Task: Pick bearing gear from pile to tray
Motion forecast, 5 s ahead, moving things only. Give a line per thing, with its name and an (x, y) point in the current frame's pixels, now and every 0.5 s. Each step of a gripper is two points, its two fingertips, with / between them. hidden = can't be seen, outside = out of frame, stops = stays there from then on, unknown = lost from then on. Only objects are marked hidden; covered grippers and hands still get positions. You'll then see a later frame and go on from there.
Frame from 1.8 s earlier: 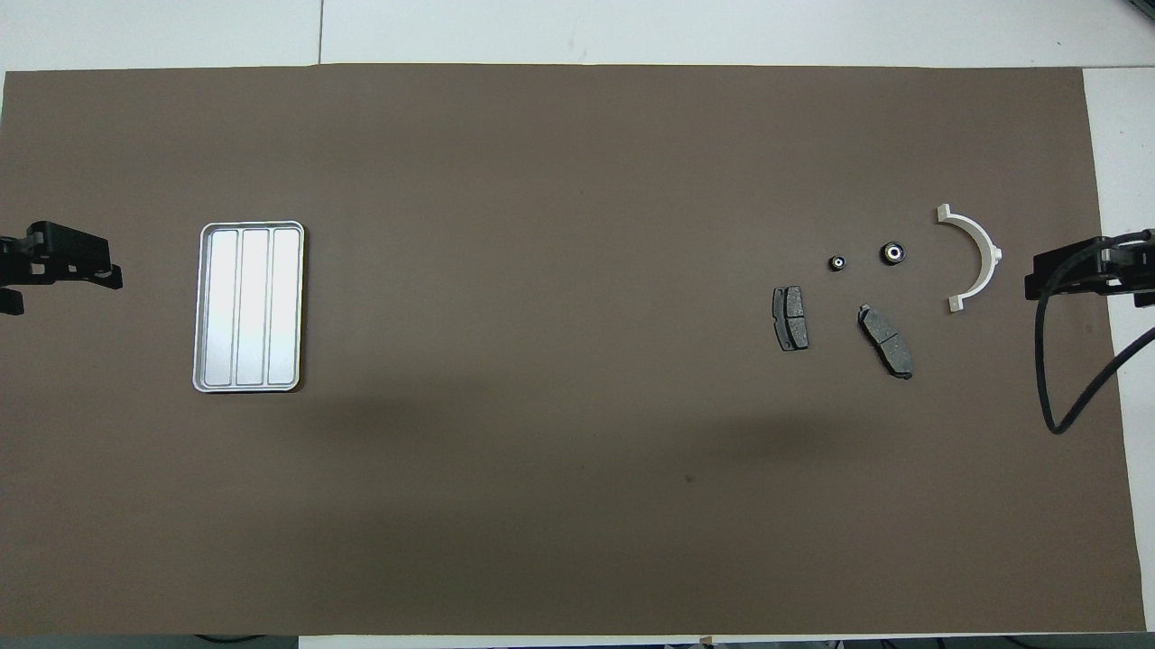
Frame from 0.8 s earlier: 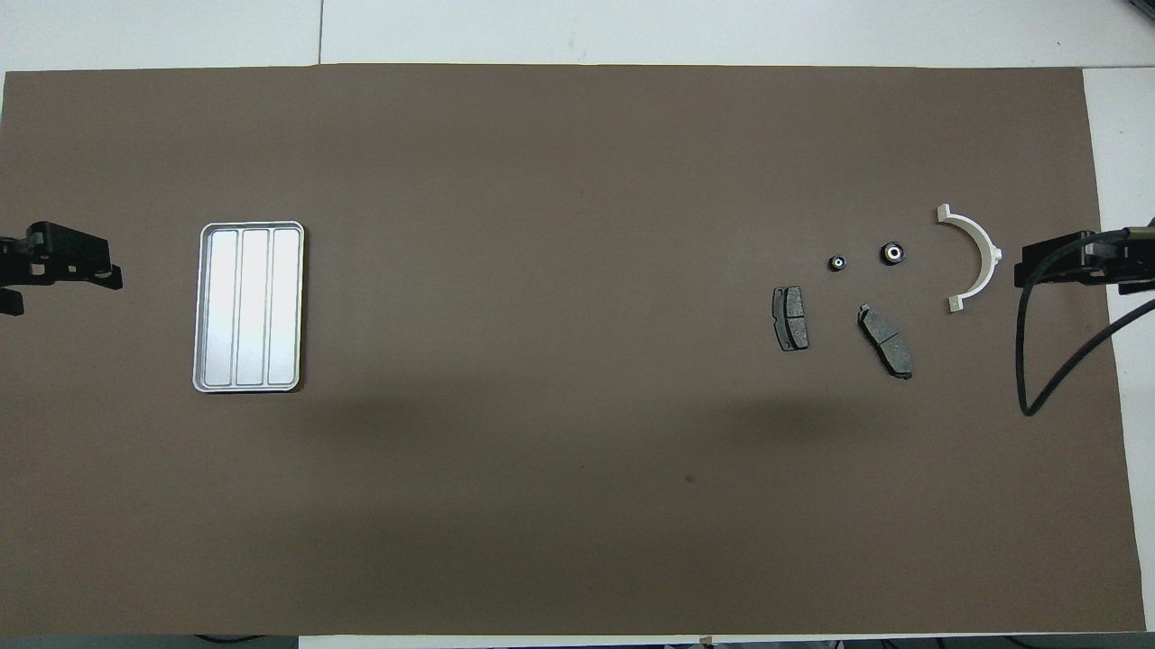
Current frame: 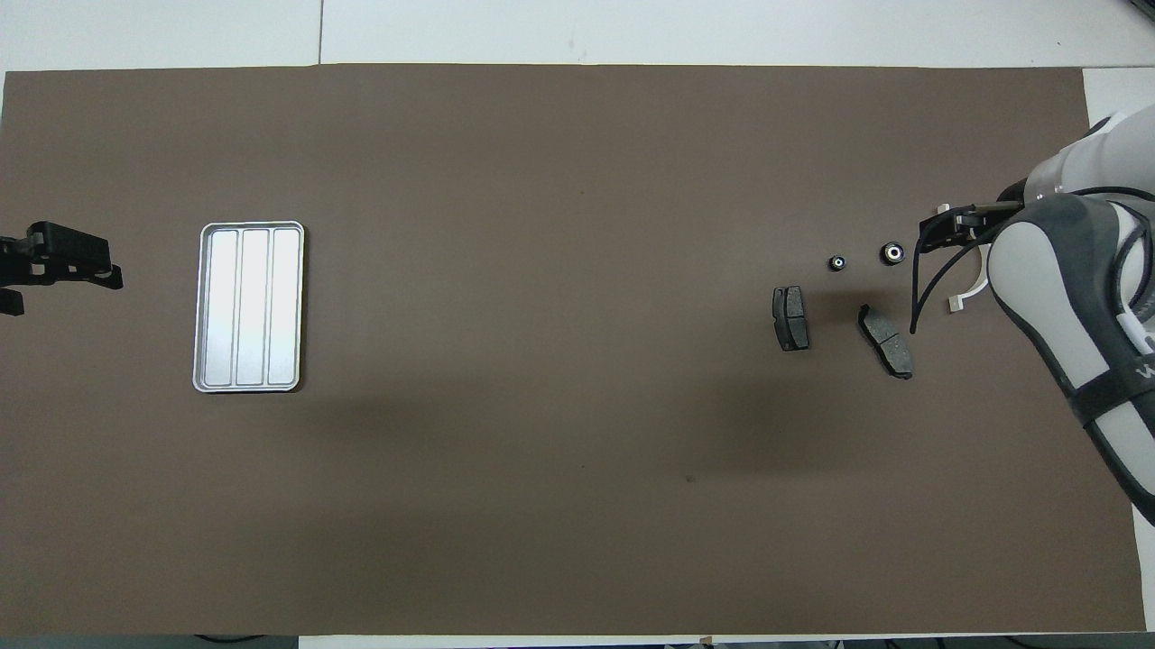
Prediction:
larger black bearing gear: (892, 252) (892, 252) (892, 252) (892, 252) (892, 252) hidden hidden hidden hidden hidden (581, 332)
robot's right gripper: (996, 244)/(925, 244) (970, 236)/(903, 235) (956, 234)/(892, 234) (933, 240)/(871, 241) (926, 252)/(865, 254) (913, 256)/(872, 258) (911, 230)/(887, 230) (696, 276)/(671, 270) (591, 334)/(569, 327) (591, 336)/(569, 329) (605, 334)/(573, 322)

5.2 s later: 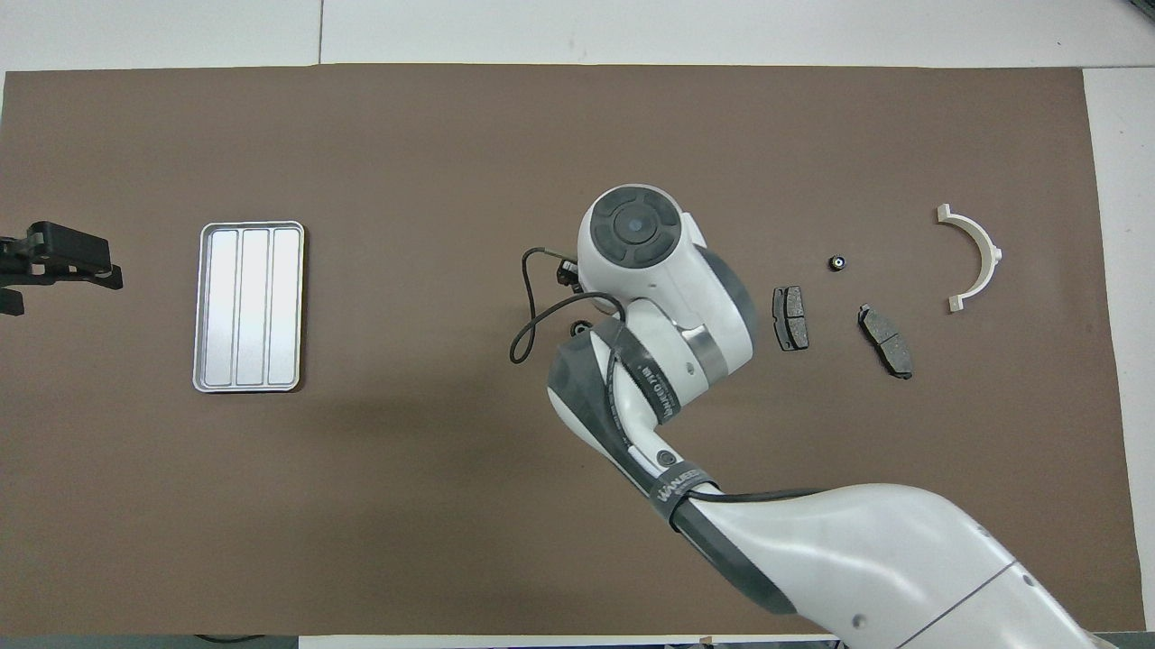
robot's right gripper: (638, 314)/(587, 293) (813, 229)/(742, 225) (860, 240)/(796, 247) (890, 247)/(829, 255) (882, 252)/(822, 261) (873, 254)/(813, 262) (854, 257)/(814, 262) (839, 258)/(824, 260) (844, 213)/(826, 214) (751, 234)/(733, 232) (716, 258)/(699, 257)

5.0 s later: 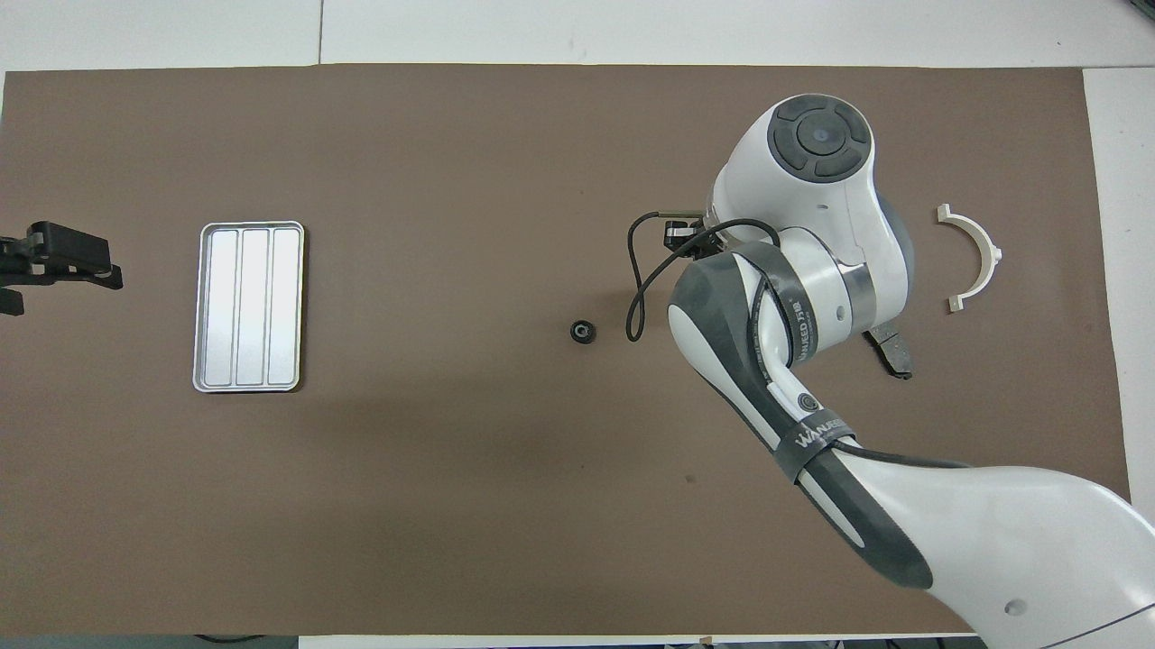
robot's right gripper: (717, 258)/(700, 257) (724, 257)/(706, 255) (726, 258)/(709, 256) (733, 258)/(715, 257) (734, 259)/(717, 257) (734, 259)/(717, 257) (739, 258)/(721, 257) (711, 269)/(694, 268) (651, 298)/(634, 295) (650, 311)/(634, 308) (654, 321)/(638, 318)

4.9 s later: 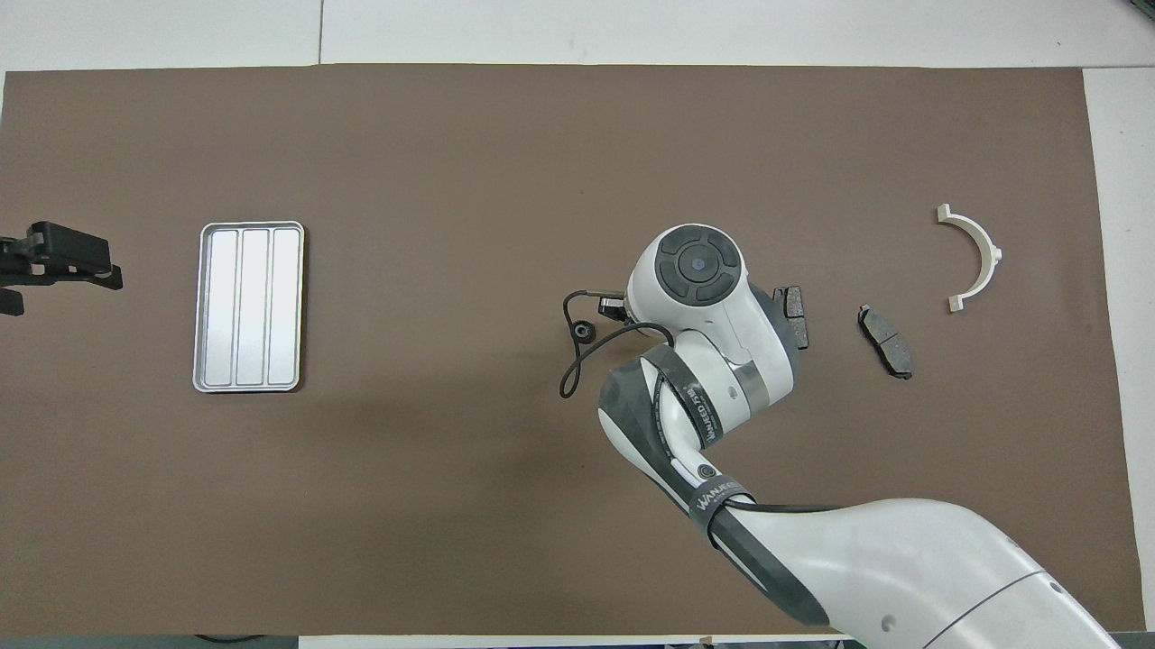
robot's left gripper: (109, 277)/(14, 302) (109, 277)/(14, 302) (109, 277)/(14, 302) (109, 277)/(14, 302) (109, 277)/(14, 302) (115, 279)/(21, 303) (160, 281)/(69, 310) (321, 278)/(244, 314) (468, 274)/(408, 313) (550, 297)/(501, 334) (591, 305)/(542, 343)
robot's right gripper: (653, 320)/(638, 317) (656, 326)/(640, 323) (668, 329)/(632, 323) (684, 309)/(621, 297) (731, 265)/(666, 253) (864, 223)/(793, 222) (998, 216)/(921, 218) (1018, 217)/(940, 218) (1024, 221)/(946, 221) (1036, 222)/(958, 223) (1037, 225)/(959, 226)

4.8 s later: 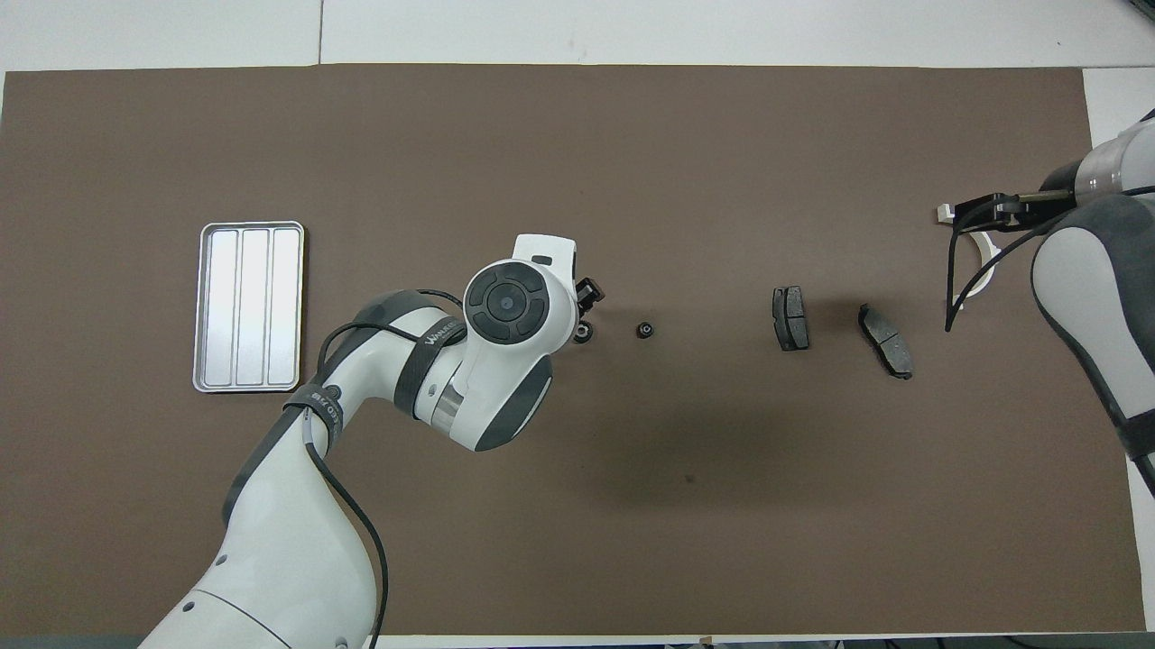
larger black bearing gear: (581, 332) hidden hidden hidden hidden hidden hidden hidden hidden hidden (276, 314)
robot's left gripper: (580, 303)/(531, 341) (602, 306)/(555, 344) (605, 310)/(561, 348) (602, 316)/(564, 349) (602, 316)/(565, 349) (603, 319)/(570, 348) (601, 320)/(571, 345) (594, 317)/(564, 341) (585, 320)/(564, 336) (532, 296)/(512, 313) (365, 284)/(338, 298)

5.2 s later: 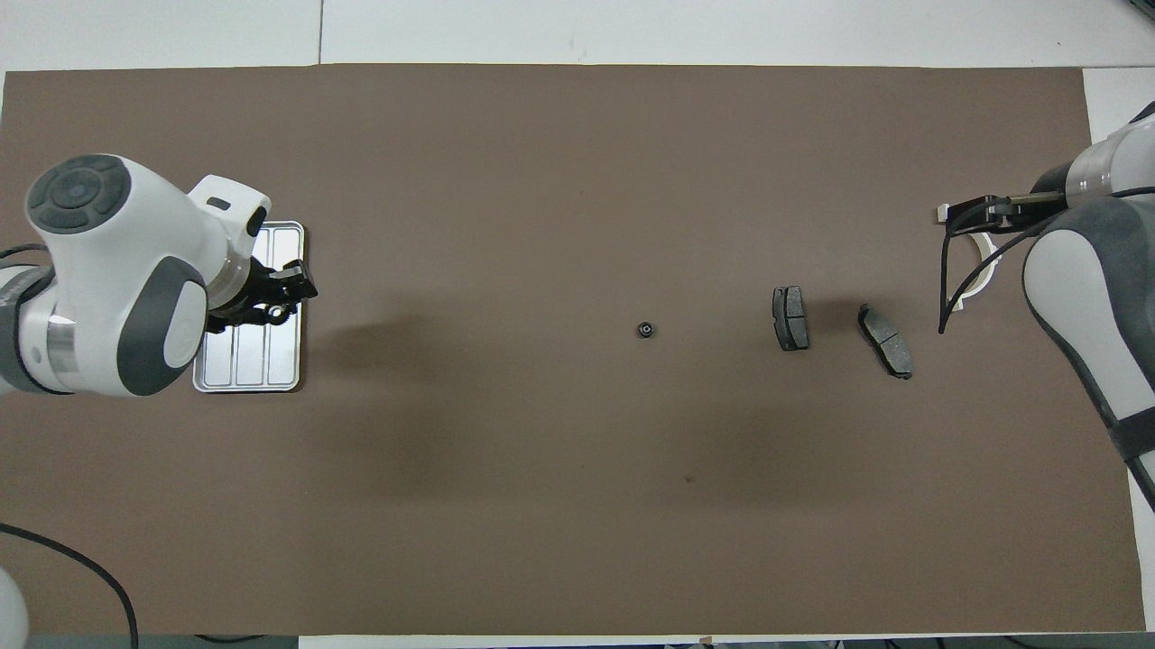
larger black bearing gear: (276, 314) (237, 339) (248, 353) (249, 357) (249, 357) (249, 357) hidden (249, 357) stops
robot's left gripper: (295, 302)/(266, 314) (242, 334)/(214, 342) (256, 346)/(228, 352) (261, 348)/(233, 354) (269, 342)/(222, 354) (272, 303)/(212, 324) (404, 289)/(344, 323) (564, 287)/(510, 328) (625, 284)/(580, 326) (657, 304)/(616, 343) (662, 310)/(625, 344)
robot's right gripper: (1030, 226)/(953, 227) (1019, 225)/(942, 227) (1021, 226)/(944, 229) (1133, 213)/(1034, 216) outside/(1064, 276) outside/(1061, 286) stops

